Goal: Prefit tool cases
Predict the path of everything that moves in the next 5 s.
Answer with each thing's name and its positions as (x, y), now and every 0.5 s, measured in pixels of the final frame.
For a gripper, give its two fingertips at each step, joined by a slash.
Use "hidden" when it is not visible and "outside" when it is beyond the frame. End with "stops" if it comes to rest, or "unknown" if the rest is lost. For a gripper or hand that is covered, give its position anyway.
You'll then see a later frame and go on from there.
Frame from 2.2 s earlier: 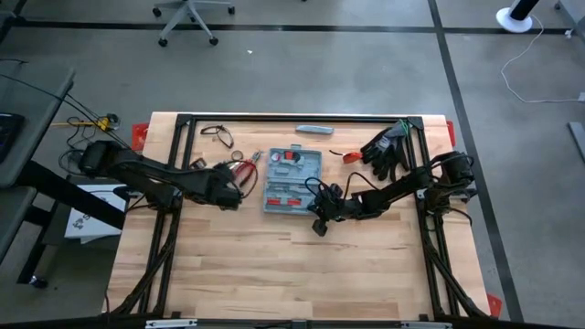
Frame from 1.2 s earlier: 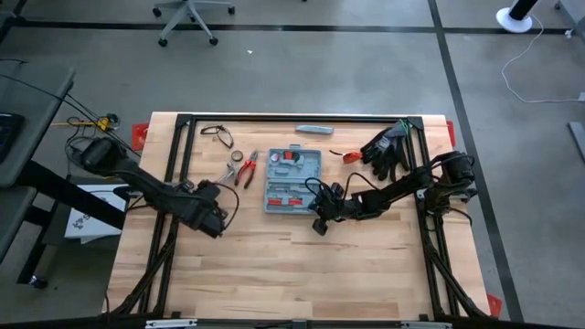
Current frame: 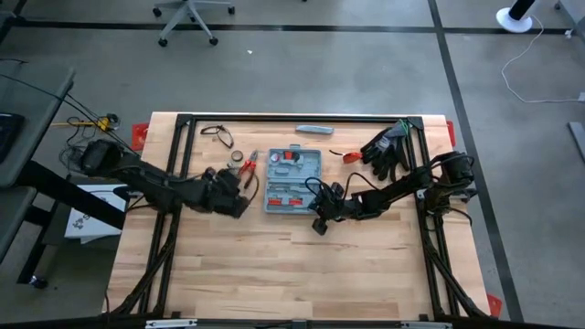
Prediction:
robot's left gripper: (238, 181)/(239, 182) (227, 167)/(227, 167) (235, 170)/(235, 170) (269, 177)/(269, 177) (278, 187)/(278, 187) (287, 189)/(287, 191) (287, 188)/(288, 191) (295, 198)/(295, 201) (298, 205)/(299, 208) (291, 189)/(291, 192) (284, 181)/(284, 190)
robot's right gripper: (310, 206)/(310, 206) (310, 207)/(310, 207) (310, 208)/(310, 208) (310, 208)/(310, 208) (306, 207)/(306, 207) (306, 189)/(306, 189) (305, 186)/(305, 186) (305, 188)/(305, 188) stops

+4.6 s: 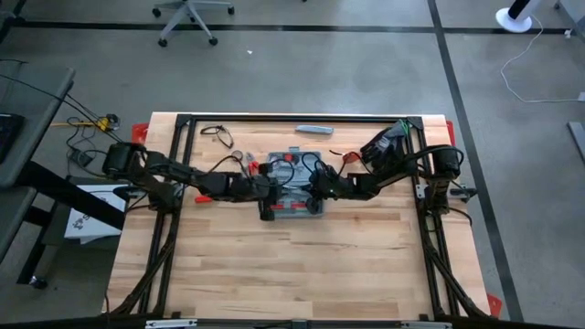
blue plastic tool case: (295, 185) (295, 185) (295, 185) (296, 187) (297, 189) (297, 190) (297, 190) (298, 191) (299, 191) (300, 197) (299, 208)
robot's left gripper: (287, 189)/(287, 192) (283, 181)/(283, 192) (281, 185)/(281, 189) (279, 186)/(280, 188) (241, 176)/(242, 177) (223, 173)/(225, 176) (220, 171)/(224, 176) (250, 175)/(254, 181) (276, 179)/(279, 186) (288, 211)/(289, 217) (291, 219)/(291, 225)
robot's right gripper: (306, 192)/(306, 192) (306, 192)/(306, 192) (306, 192)/(306, 192) (305, 192)/(305, 192) (306, 196)/(306, 196) (306, 197)/(306, 197) (306, 197)/(306, 197) (304, 194)/(304, 194) (303, 200)/(303, 200) (311, 217)/(311, 217) (310, 228)/(310, 228)

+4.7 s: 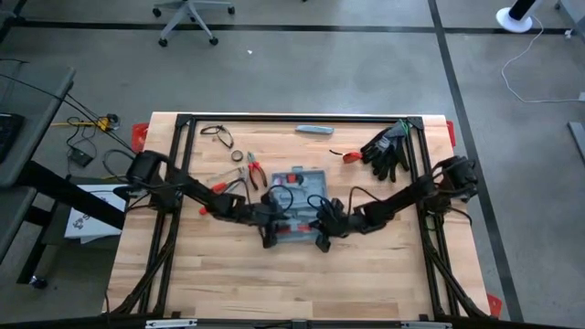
robot's left gripper: (288, 220)/(289, 226) (290, 218)/(290, 224) (284, 224)/(284, 232) (282, 214)/(283, 224) (280, 190)/(283, 199) (283, 193)/(287, 202) (286, 194)/(289, 203) (290, 191)/(292, 200) (290, 189)/(292, 199) (290, 188)/(293, 198) (288, 185)/(291, 194)
robot's right gripper: (311, 225)/(311, 225) (310, 229)/(310, 229) (308, 213)/(308, 213) (308, 196)/(308, 196) (302, 197)/(302, 197) (301, 182)/(302, 181) (305, 178)/(307, 174) (308, 181)/(310, 177) (311, 180)/(313, 176) (308, 183)/(311, 180) (300, 187)/(301, 184)

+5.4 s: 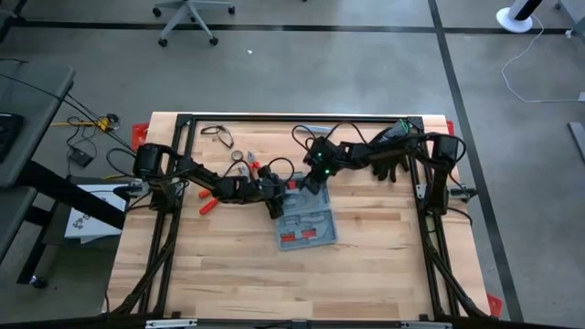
robot's left gripper: (287, 185)/(290, 194) (287, 184)/(290, 193) (289, 185)/(291, 193) (272, 183)/(275, 191) (278, 188)/(281, 195) (280, 188)/(283, 195) (282, 188)/(284, 195) (282, 189)/(285, 196) (285, 192)/(287, 199) (291, 193)/(293, 200) (277, 194)/(279, 201)
robot's right gripper: (301, 184)/(303, 181) (303, 184)/(305, 180) (304, 186)/(306, 183) (303, 187)/(305, 183) (304, 186)/(305, 183) (311, 183)/(313, 179) (312, 184)/(314, 181) (307, 190)/(309, 187) (295, 192)/(296, 189) (305, 197)/(306, 194) (307, 194)/(308, 191)

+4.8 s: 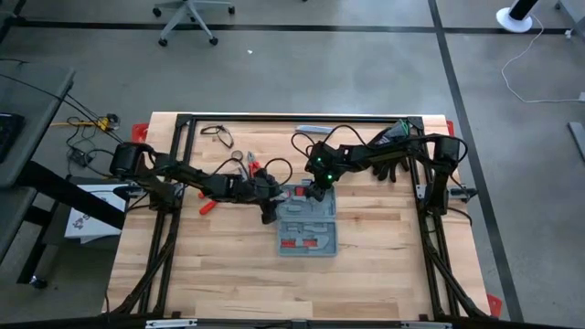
blue plastic tool case: (306, 220) (309, 221) (312, 221) (316, 221) (320, 221) (325, 224) stops
robot's left gripper: (283, 192)/(285, 200) (278, 197)/(280, 204) (279, 204)/(281, 211) (288, 207)/(289, 214) (289, 207)/(290, 214) (289, 204)/(291, 211) (289, 201)/(291, 208) (302, 196)/(302, 204) (308, 170)/(309, 177) (317, 178)/(318, 182) (318, 185)/(318, 188)
robot's right gripper: (307, 196)/(308, 193) (310, 191)/(311, 187) (312, 193)/(314, 189) (312, 194)/(315, 191) (308, 198)/(310, 195) (300, 203)/(300, 201) (322, 198)/(323, 193) (326, 197)/(328, 192) (327, 205)/(328, 200) (332, 219)/(334, 214) (334, 221)/(336, 215)

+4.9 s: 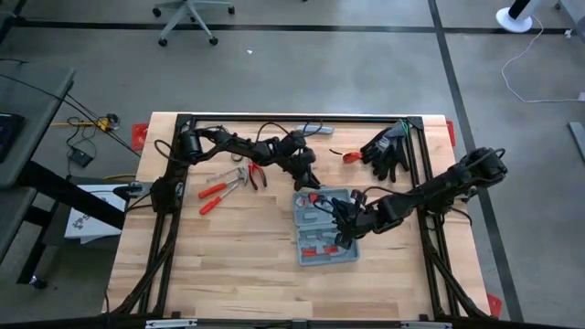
blue plastic tool case: (325, 227) (325, 232) (324, 232) (324, 232) (324, 232) (324, 232) (324, 230) (323, 228) (323, 226) (335, 235) (326, 232)
robot's left gripper: (319, 184)/(319, 188) (319, 190)/(319, 192) (319, 186)/(319, 186) (315, 181)/(315, 182) (318, 187)/(319, 192) (318, 193)/(318, 198) (319, 194)/(319, 195) (319, 183)/(319, 183) (323, 196)/(323, 196) (322, 226)/(322, 226) (317, 207)/(317, 207)
robot's right gripper: (333, 221)/(335, 215) (334, 220)/(336, 215) (334, 219)/(336, 213) (342, 218)/(344, 213) (344, 216)/(346, 211) (344, 215)/(347, 210) (344, 214)/(346, 209) (342, 224)/(343, 220) (340, 233)/(342, 229) (338, 224)/(340, 220) (338, 227)/(340, 224)

